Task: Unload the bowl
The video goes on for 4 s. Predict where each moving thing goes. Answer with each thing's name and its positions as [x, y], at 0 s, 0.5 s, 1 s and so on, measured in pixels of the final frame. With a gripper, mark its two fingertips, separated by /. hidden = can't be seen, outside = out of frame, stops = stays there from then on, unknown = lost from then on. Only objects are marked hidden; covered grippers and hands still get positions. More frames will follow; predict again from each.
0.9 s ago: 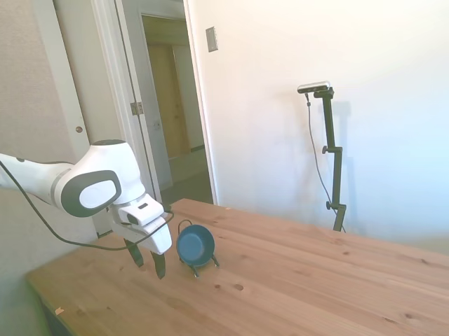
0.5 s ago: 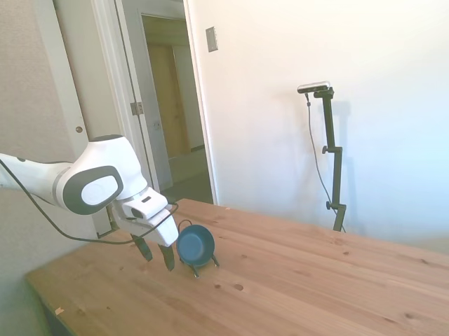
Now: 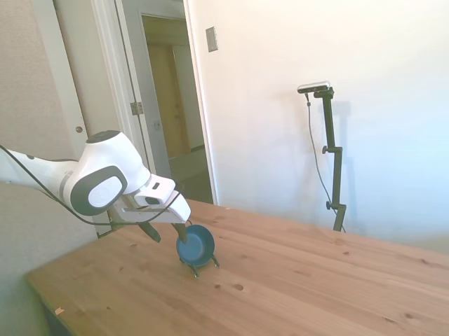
blue bowl: [195, 246] [195, 246] [195, 246] [195, 246] [195, 244] [194, 243] [173, 253] [173, 279] [180, 293]
gripper: [184, 241]/[160, 239] [194, 241]/[169, 241] [196, 247]/[171, 246] [189, 248]/[171, 248] [182, 246]/[173, 246] [175, 243]/[175, 243] [154, 247]/[154, 247] [157, 276]/[157, 276] [165, 285]/[165, 285]

